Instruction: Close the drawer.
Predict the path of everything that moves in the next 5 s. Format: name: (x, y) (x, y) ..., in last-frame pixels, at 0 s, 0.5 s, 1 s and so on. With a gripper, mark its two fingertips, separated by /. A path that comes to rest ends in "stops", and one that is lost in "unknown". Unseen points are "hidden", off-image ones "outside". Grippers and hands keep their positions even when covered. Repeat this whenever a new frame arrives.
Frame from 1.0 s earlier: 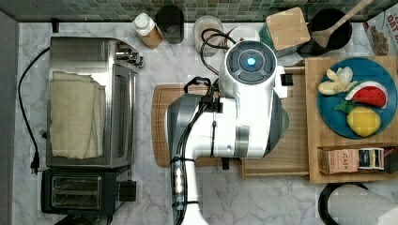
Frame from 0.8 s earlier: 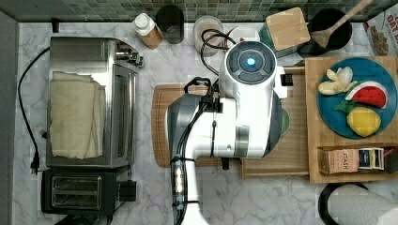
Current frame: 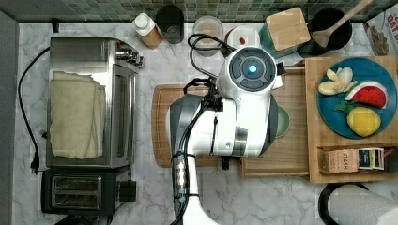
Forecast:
wooden drawer with black handle: (272, 122) (272, 122) (272, 122) (272, 122) (272, 122) (272, 122) (272, 122) (272, 122) (272, 122) (273, 122) (284, 122)
small green bowl: (273, 121) (273, 121) (273, 121) (273, 121) (273, 121) (273, 121) (273, 121) (273, 121) (273, 121) (275, 121) (285, 121)
gripper: (231, 98)/(225, 95) (221, 112)/(215, 110) (206, 125)/(201, 124) (190, 119)/(185, 120) (189, 118)/(184, 119) (195, 123)/(190, 124) (196, 122)/(191, 123) (197, 129)/(193, 130) (201, 127)/(196, 128) (214, 122)/(209, 123) (229, 123)/(224, 124)

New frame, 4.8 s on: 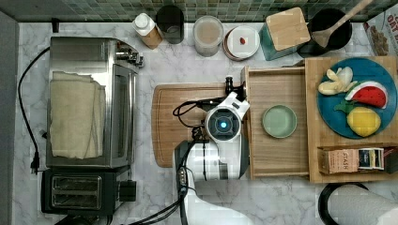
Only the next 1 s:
wooden drawer with black handle: (279, 122) (293, 121) (309, 120)
small green bowl: (279, 121) (293, 120) (302, 120)
gripper: (224, 121)/(219, 121) (238, 128)/(234, 129) (256, 128)/(251, 129)

